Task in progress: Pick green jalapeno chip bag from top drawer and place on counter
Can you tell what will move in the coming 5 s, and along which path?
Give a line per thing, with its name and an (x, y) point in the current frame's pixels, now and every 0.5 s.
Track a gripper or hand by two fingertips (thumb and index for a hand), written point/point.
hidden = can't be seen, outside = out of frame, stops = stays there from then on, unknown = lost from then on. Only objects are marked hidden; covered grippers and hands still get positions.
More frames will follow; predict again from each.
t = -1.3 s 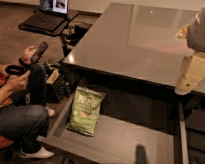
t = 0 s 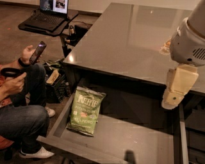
robot gripper: (168, 107)/(160, 51) (148, 123)/(141, 67) (127, 139)/(121, 83) (121, 139)/(118, 82) (107, 133)/(111, 82) (98, 125)/(104, 82) (95, 122)/(103, 82) (90, 121)/(98, 83) (85, 119)/(93, 84) (81, 116)/(89, 85) (77, 113)/(85, 85)
hand on the left: (15, 77)/(26, 74) (10, 77)/(22, 74) (6, 77)/(18, 74) (20, 78)/(31, 75) (30, 77)/(41, 75) (20, 78)/(31, 76) (18, 78)/(30, 75) (29, 79)/(40, 77) (36, 79)/(46, 77) (42, 78)/(51, 77) (45, 79)/(55, 79)

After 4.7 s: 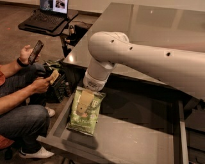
green jalapeno chip bag: (86, 111) (86, 111) (86, 111) (85, 111) (85, 111) (84, 115) (83, 116) (85, 115) (89, 113) (95, 106) (101, 100)
robot gripper: (80, 115)/(87, 85) (77, 113)/(85, 85) (77, 111)/(85, 86) (78, 112)/(85, 88) (79, 112)/(85, 89) (83, 106)/(85, 99) (84, 104)/(85, 102) (85, 103)/(86, 101) (88, 101)/(90, 99) (94, 96)/(96, 94) (100, 91)/(102, 89)
hand on the left: (43, 78)/(53, 77) (46, 80)/(55, 79) (48, 81)/(57, 80) (45, 79)/(54, 79) (41, 78)/(50, 78) (29, 77)/(39, 76) (20, 77)/(30, 76) (11, 77)/(20, 76) (3, 76)/(10, 74) outside outside

